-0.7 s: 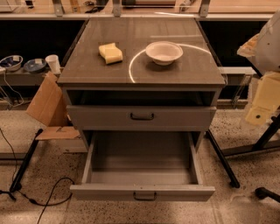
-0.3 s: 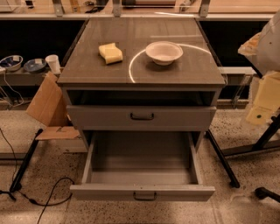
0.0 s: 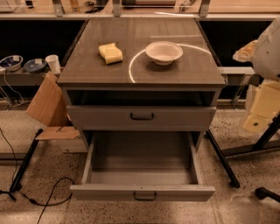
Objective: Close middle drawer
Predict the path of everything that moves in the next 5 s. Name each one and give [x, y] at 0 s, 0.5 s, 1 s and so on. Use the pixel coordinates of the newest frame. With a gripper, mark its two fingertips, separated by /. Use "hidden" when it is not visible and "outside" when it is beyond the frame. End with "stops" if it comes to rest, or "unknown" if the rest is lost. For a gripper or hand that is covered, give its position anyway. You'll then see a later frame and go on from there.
robot gripper: [234, 58]/[246, 133] [221, 85]/[228, 160] [212, 108]/[215, 177] [205, 127]/[203, 190] [198, 147]/[192, 203] [191, 164]/[185, 201] [186, 182]/[181, 200] [182, 194]/[178, 204] [180, 201]/[177, 209] [178, 199]/[176, 207] [173, 192]/[169, 205]

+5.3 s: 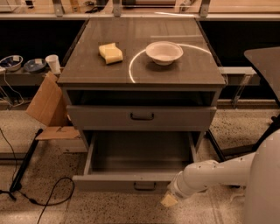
grey drawer with black handle: [143, 163] [143, 157] [143, 153] [143, 150] [143, 148] [143, 147] [143, 146] [143, 144] stops
robot gripper: [169, 186]/[163, 204] [171, 175]/[159, 207] [170, 168]/[153, 204] [164, 162]/[148, 199] [161, 159]/[145, 194] [158, 156]/[142, 190] [156, 153]/[140, 187] [154, 151]/[138, 184] [153, 149]/[137, 182] [157, 148]/[142, 180] [164, 149]/[150, 181]

